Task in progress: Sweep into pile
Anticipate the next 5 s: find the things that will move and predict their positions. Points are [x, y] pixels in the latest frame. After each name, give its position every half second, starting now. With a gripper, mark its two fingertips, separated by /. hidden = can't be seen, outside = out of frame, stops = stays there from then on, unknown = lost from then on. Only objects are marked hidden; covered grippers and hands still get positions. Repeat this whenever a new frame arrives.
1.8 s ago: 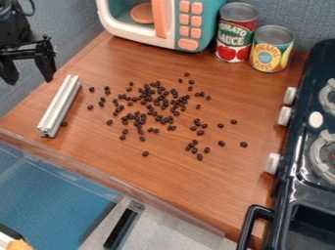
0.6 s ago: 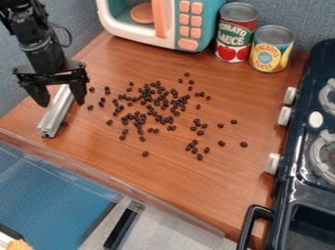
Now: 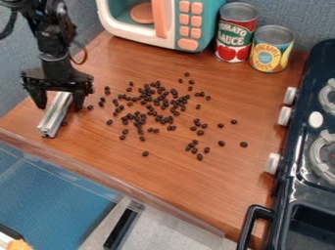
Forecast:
silver metal bar: [60, 106] [55, 105] [49, 103] [120, 85] [191, 68] [212, 69] [224, 73] [199, 82] [172, 90] [157, 98] [140, 105]
black beans: [159, 111] [159, 111] [159, 111] [159, 111] [159, 111] [159, 111] [159, 111] [158, 112] [154, 115] [149, 119] [141, 124]
black robot gripper: [42, 109]/[79, 110] [44, 111]/[68, 111] [39, 111]/[64, 110] [114, 95]/[131, 89] [188, 79]/[198, 68] [210, 80]/[218, 69] [220, 85]/[230, 74] [196, 95]/[206, 84] [171, 102]/[181, 91] [156, 109]/[167, 98] [139, 116]/[150, 105]

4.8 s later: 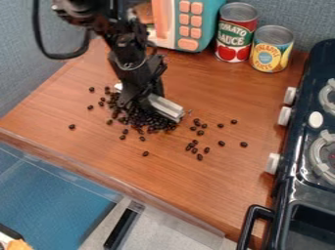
silver metal bar: [149, 102] [128, 109] [131, 95] [173, 63] [224, 81] [248, 96] [255, 112] [248, 121] [237, 126] [214, 128] [193, 127]
black beans: [146, 122] [135, 126] [129, 129] [128, 129] [128, 129] [128, 129] [128, 129] [128, 129] [128, 129] [125, 129] [124, 129]
black robot gripper: [147, 113]/[159, 102] [128, 120]/[138, 109] [132, 107]/[141, 95] [173, 76]/[182, 64] [221, 94]/[236, 83] [243, 111]/[262, 100] [249, 125]/[270, 117] [243, 134]/[263, 127] [231, 138]/[251, 132] [206, 140]/[227, 135] [183, 137]/[204, 136]

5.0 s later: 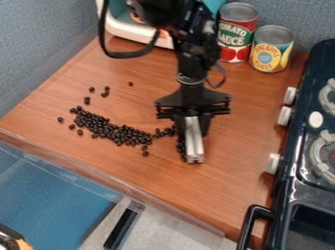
silver metal bar: [193, 127] [155, 118] [133, 106] [135, 88] [136, 70] [135, 59] [120, 73] [106, 87] [91, 102] [90, 99] [106, 81]
black beans: [124, 129] [113, 129] [106, 129] [106, 129] [106, 129] [106, 129] [106, 130] [105, 130] [103, 132] [102, 134] [102, 135]
black robot gripper: [183, 137]/[204, 136] [144, 128]/[166, 128] [123, 116]/[143, 114] [128, 99]/[145, 94] [133, 82]/[146, 73] [134, 71]/[143, 59] [121, 85]/[127, 73] [107, 100]/[111, 87] [92, 114]/[97, 100] [92, 111]/[97, 97] [108, 94]/[113, 80]

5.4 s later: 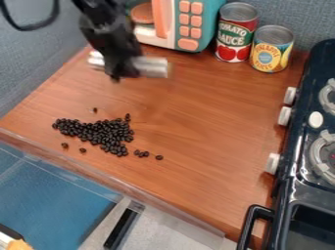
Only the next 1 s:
silver metal bar: [128, 64] [139, 94] [123, 110]
black robot gripper: [129, 78]/[135, 64] [137, 106]/[148, 94] [121, 122]/[134, 110]

